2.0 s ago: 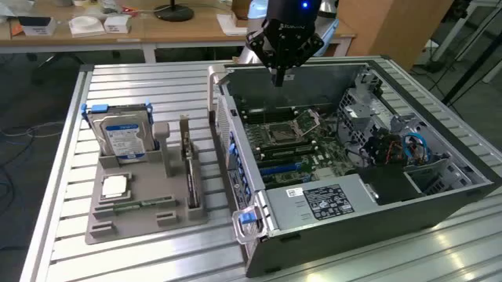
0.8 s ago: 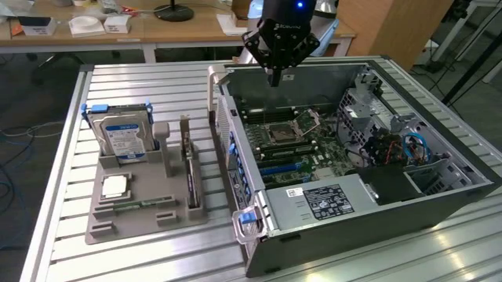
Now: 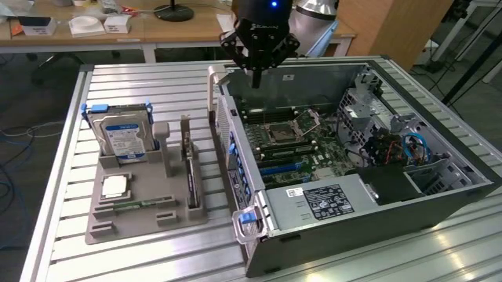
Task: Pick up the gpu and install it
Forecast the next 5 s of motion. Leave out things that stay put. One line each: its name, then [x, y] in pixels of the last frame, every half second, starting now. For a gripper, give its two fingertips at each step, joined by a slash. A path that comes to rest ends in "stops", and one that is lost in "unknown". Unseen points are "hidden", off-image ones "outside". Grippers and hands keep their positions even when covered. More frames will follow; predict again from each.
gripper: [253, 84]/[253, 84] [241, 84]/[241, 84] [229, 85]/[228, 85] [216, 86]/[215, 86] [203, 87]/[202, 87] [189, 88]/[189, 88] [189, 89]/[188, 89] [189, 89]/[188, 89] [189, 89]/[188, 89] [189, 88]/[187, 88] [196, 88]/[180, 88]

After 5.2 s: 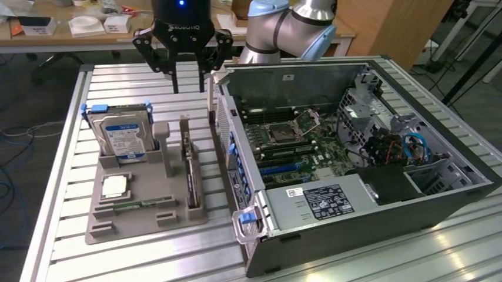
gripper: [198, 88]/[179, 88] [200, 90]/[177, 91] [199, 96]/[176, 97] [199, 108]/[176, 109] [200, 121]/[176, 122] [200, 131]/[176, 133] [199, 134]/[176, 135] [200, 139]/[177, 141] [200, 145]/[178, 146] [201, 148]/[178, 149] [201, 151]/[179, 153]

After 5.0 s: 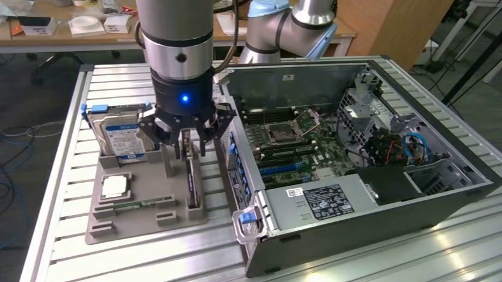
gripper: [201, 151]/[179, 153] [201, 154]/[179, 157] [201, 157]/[179, 160] [200, 160]/[179, 163] [200, 163]/[179, 166] [200, 166]/[179, 169] [199, 169]/[179, 172] stops

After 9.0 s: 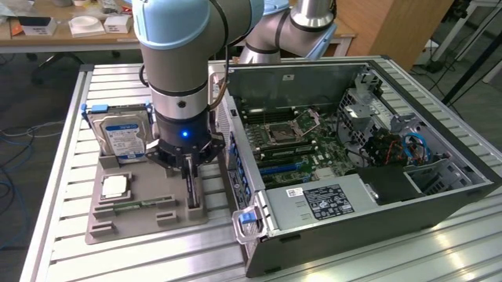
graphics card: [190, 164] [190, 164] [191, 163] [191, 163] [191, 161] [191, 157] [190, 154] [188, 147] [187, 139] [186, 130] [185, 122]
gripper: [193, 172]/[184, 173] [194, 172]/[185, 173] [195, 171]/[187, 173] [195, 171]/[187, 173] [195, 171]/[187, 173] [195, 166]/[186, 167] [194, 159]/[185, 160] [193, 151]/[183, 152] [191, 143]/[182, 144] [190, 134]/[180, 135] [190, 124]/[179, 125]

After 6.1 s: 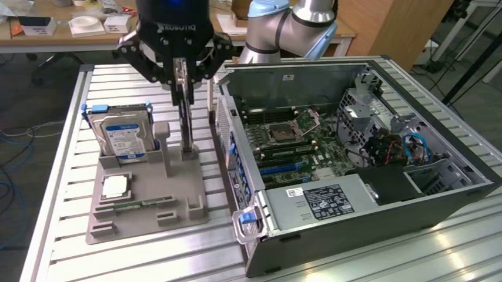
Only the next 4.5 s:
graphics card: [184, 106] [188, 101] [193, 97] [198, 92] [203, 88] [216, 86] [232, 86] [247, 85] [262, 84] [277, 83]
gripper: [188, 99]/[176, 100] [187, 86]/[175, 87] [187, 83]/[174, 83] [188, 83]/[176, 83] [205, 82]/[193, 82] [221, 81]/[209, 81] [236, 80]/[225, 80] [251, 79]/[241, 79] [266, 78]/[255, 78] [280, 77]/[270, 77]

